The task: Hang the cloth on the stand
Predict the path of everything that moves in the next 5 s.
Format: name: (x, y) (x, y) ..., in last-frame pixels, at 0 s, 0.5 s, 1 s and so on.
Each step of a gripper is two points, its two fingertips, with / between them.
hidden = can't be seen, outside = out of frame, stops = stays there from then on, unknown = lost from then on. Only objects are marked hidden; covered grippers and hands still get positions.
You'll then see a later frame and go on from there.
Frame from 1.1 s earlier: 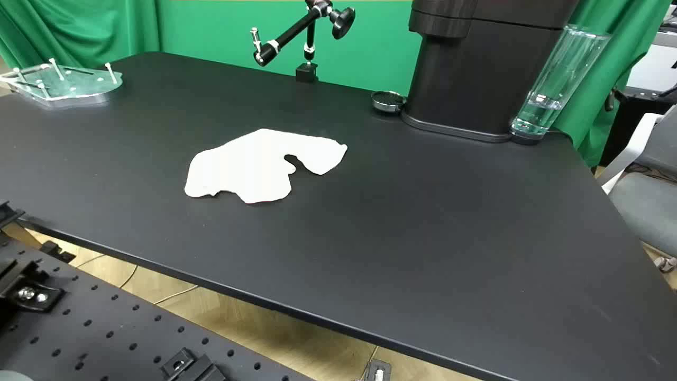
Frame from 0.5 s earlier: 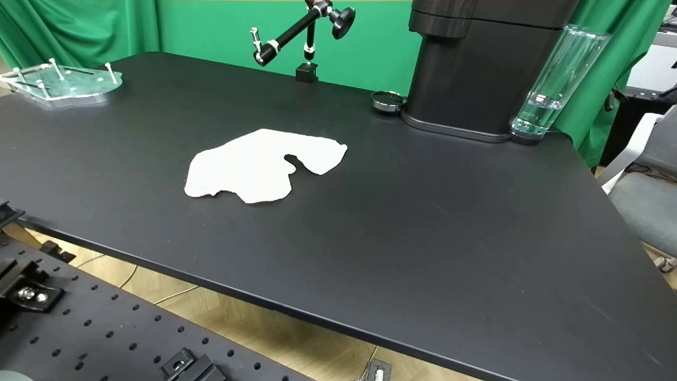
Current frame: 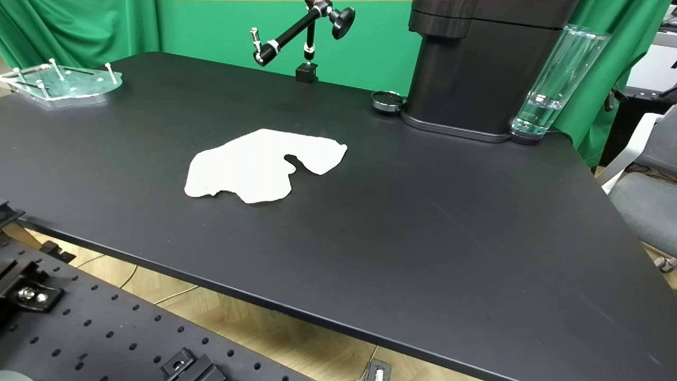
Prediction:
white cloth with green pattern: (257, 164) (257, 164) (257, 164) (257, 164) (257, 164) (257, 164) (256, 160) (266, 123) (266, 84) (259, 50) (265, 53)
black two-finger gripper: outside (224, 54)/(295, 70) (229, 82)/(294, 95) (235, 112)/(294, 123) (247, 134)/(293, 149) (258, 144)/(281, 157) (265, 130)/(271, 135) (265, 65)/(269, 67) outside outside outside

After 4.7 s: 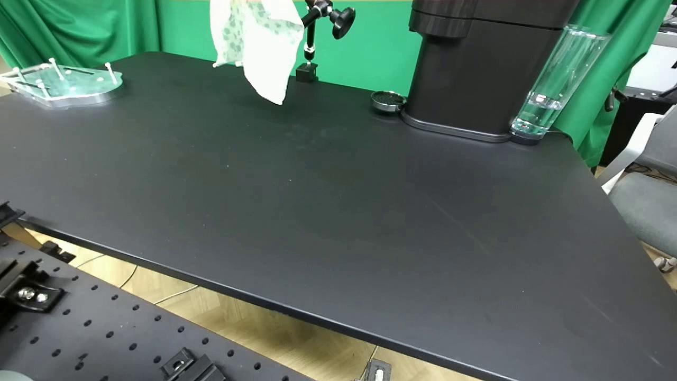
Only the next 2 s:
white cloth with green pattern: (259, 40) (270, 63) (270, 65) (267, 71) (264, 78)

